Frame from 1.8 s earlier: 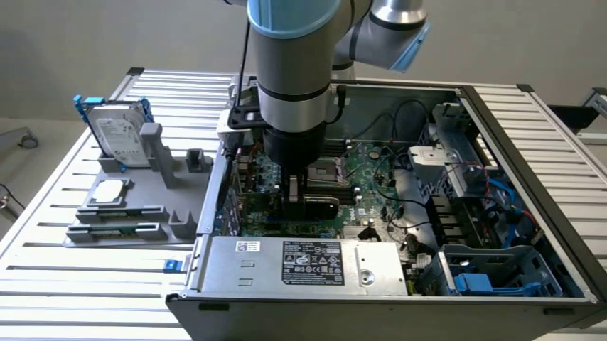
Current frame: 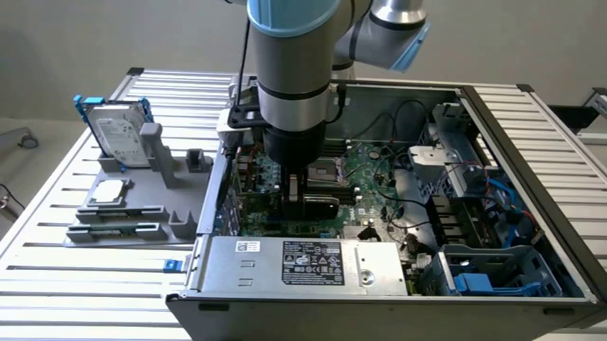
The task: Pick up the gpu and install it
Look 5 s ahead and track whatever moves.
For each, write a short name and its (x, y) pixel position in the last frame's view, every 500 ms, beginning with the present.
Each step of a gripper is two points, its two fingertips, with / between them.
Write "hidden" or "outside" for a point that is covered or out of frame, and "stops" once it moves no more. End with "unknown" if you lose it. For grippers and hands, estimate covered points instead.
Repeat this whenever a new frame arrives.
gripper: (295, 190)/(295, 215) (295, 190)/(295, 215) (295, 190)/(295, 215) (295, 190)/(295, 215) (295, 190)/(295, 215) (295, 187)/(295, 212) (295, 180)/(296, 206) (296, 173)/(296, 199) (296, 165)/(296, 191) (296, 157)/(297, 183) (297, 150)/(297, 176)

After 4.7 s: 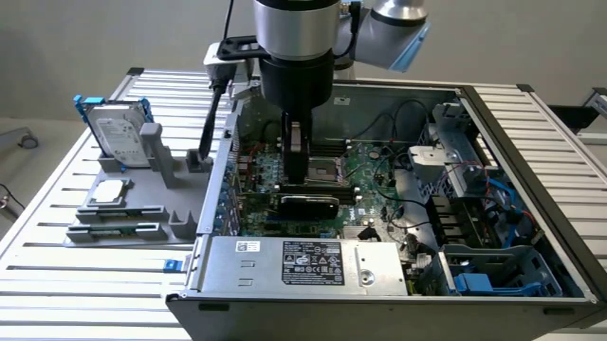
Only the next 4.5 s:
gripper: (297, 154)/(297, 180) (297, 150)/(297, 176) (297, 150)/(297, 176) (297, 150)/(297, 176) (297, 150)/(297, 176) (297, 150)/(297, 176) (297, 150)/(297, 176) (297, 150)/(297, 176) (297, 153)/(297, 174) (297, 164)/(297, 164)

